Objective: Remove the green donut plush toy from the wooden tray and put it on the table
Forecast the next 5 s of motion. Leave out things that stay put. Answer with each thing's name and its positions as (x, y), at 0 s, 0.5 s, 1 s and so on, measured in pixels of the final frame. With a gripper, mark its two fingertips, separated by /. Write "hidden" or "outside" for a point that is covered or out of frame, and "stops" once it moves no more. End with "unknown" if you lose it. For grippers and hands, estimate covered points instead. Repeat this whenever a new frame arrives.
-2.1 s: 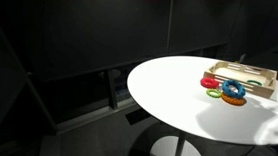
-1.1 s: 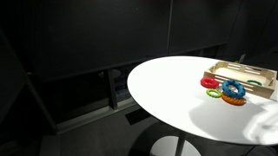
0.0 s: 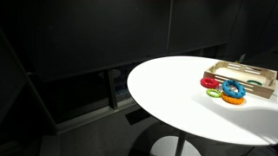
gripper: outside outside/(270, 31) outside/(263, 41) outside/(263, 41) outside/(264, 47) outside/(259, 58) (270, 70)/(249, 70) (265, 77)/(245, 77) (262, 79)/(243, 79) (262, 79)/(242, 79) (257, 81)/(239, 80)

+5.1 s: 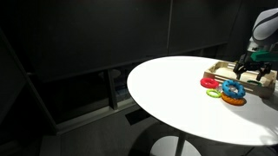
green ring toy: (254, 83) (253, 83) (253, 83) (250, 83) (248, 81) (247, 78) (246, 74) (245, 79) (244, 88) (244, 92) (244, 93)
gripper: (257, 81)/(238, 80) (255, 82)/(236, 81) (252, 84)/(237, 83) (244, 83)/(240, 83) (244, 82)/(241, 82) (243, 78)/(240, 78) (241, 74)/(238, 74) (241, 74)/(238, 74) (243, 81)/(240, 81) (250, 82)/(237, 82) (259, 77)/(239, 77)

